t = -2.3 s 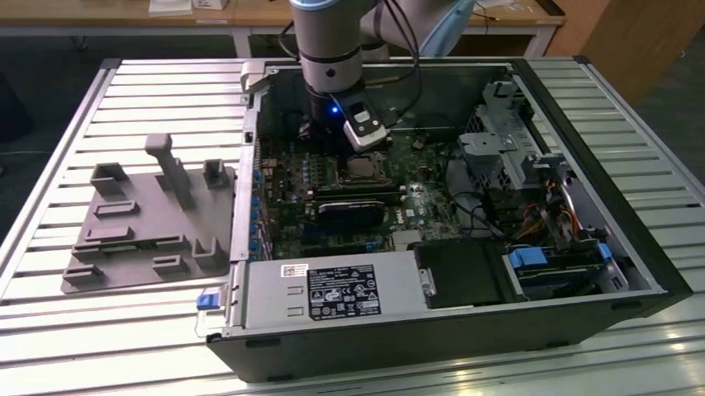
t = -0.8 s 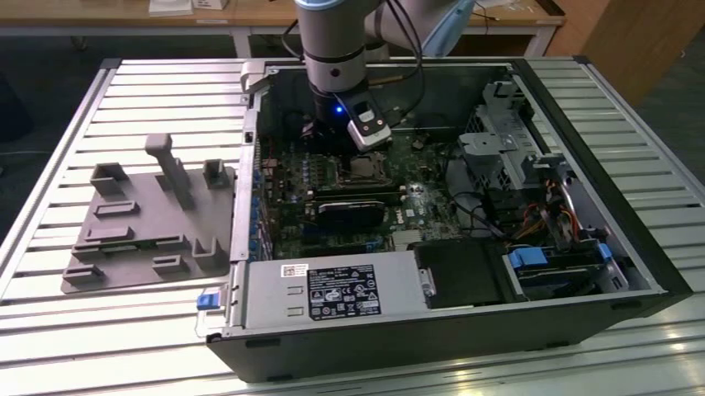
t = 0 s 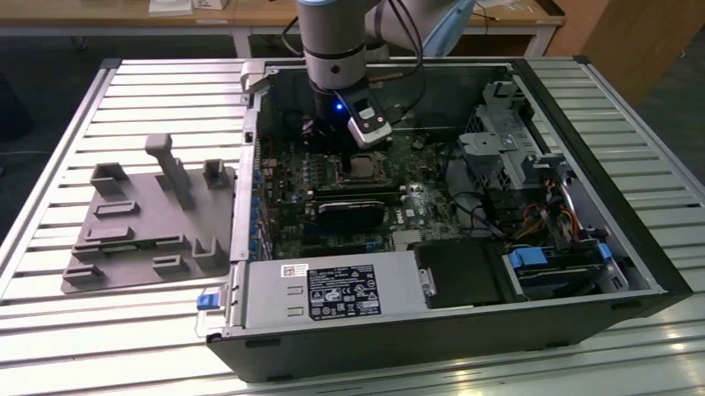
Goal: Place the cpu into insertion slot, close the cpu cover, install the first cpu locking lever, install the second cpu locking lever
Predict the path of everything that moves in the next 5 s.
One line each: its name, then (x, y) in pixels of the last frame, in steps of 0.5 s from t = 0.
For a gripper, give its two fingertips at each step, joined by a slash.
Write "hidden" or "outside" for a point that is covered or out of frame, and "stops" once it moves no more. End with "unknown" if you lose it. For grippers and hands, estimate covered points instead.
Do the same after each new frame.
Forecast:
gripper: (347, 169)/(347, 169) (347, 169)/(347, 169) (346, 169)/(346, 169) (345, 169)/(345, 169) (345, 169)/(345, 170) (345, 166)/(345, 166) (345, 162)/(345, 162) (346, 159)/(345, 159) (346, 155)/(346, 155) stops

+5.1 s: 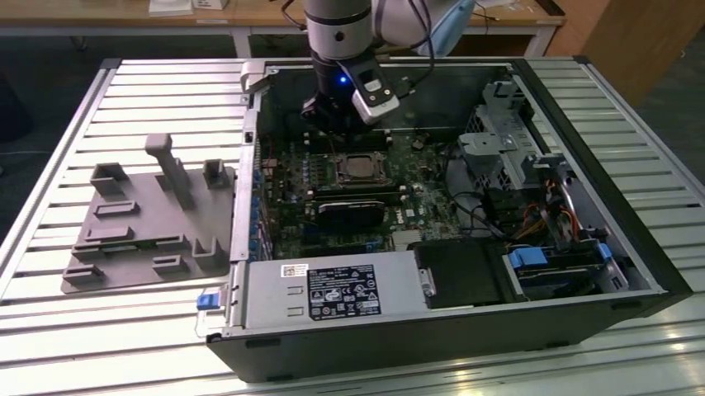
gripper: (350, 153)/(349, 153) (356, 153)/(356, 153) (361, 153)/(361, 153) (364, 153)/(364, 153) (364, 151)/(364, 151) (365, 146)/(365, 146) (366, 143)/(365, 143) (366, 142)/(366, 142) (366, 142)/(366, 142) (364, 142)/(364, 142) (359, 142)/(359, 142)

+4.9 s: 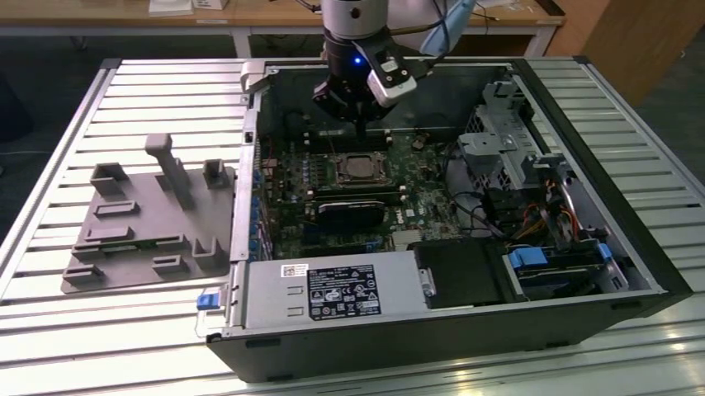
gripper: (360, 142)/(360, 142) (355, 142)/(355, 142) (348, 143)/(348, 143) (343, 143)/(343, 143) (337, 143)/(337, 143) (330, 144)/(330, 144) (326, 142)/(326, 142) (323, 139)/(323, 139) (321, 136)/(321, 136) (319, 133)/(319, 133) (318, 131)/(317, 131)

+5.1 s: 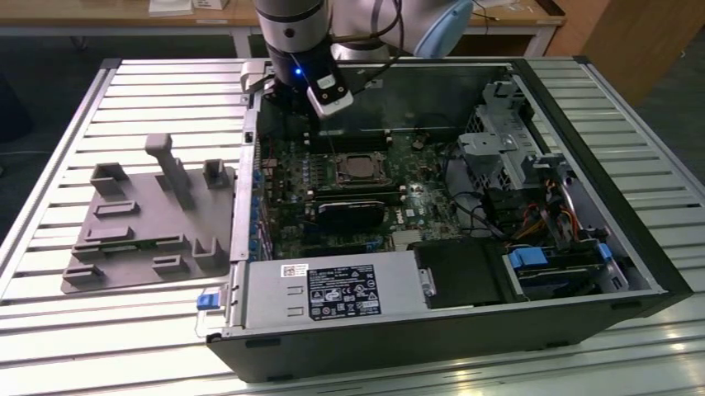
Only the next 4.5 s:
metal cpu locking lever: (332, 146) (332, 146) (332, 146) (333, 145) (335, 144) (339, 143) (342, 144) (346, 146) (350, 147) (352, 147)
gripper: (318, 130)/(317, 130) (318, 129)/(318, 129) (320, 129)/(320, 129) (326, 130)/(326, 130) (333, 130)/(332, 130) (340, 130)/(340, 130) (346, 130)/(346, 130) stops

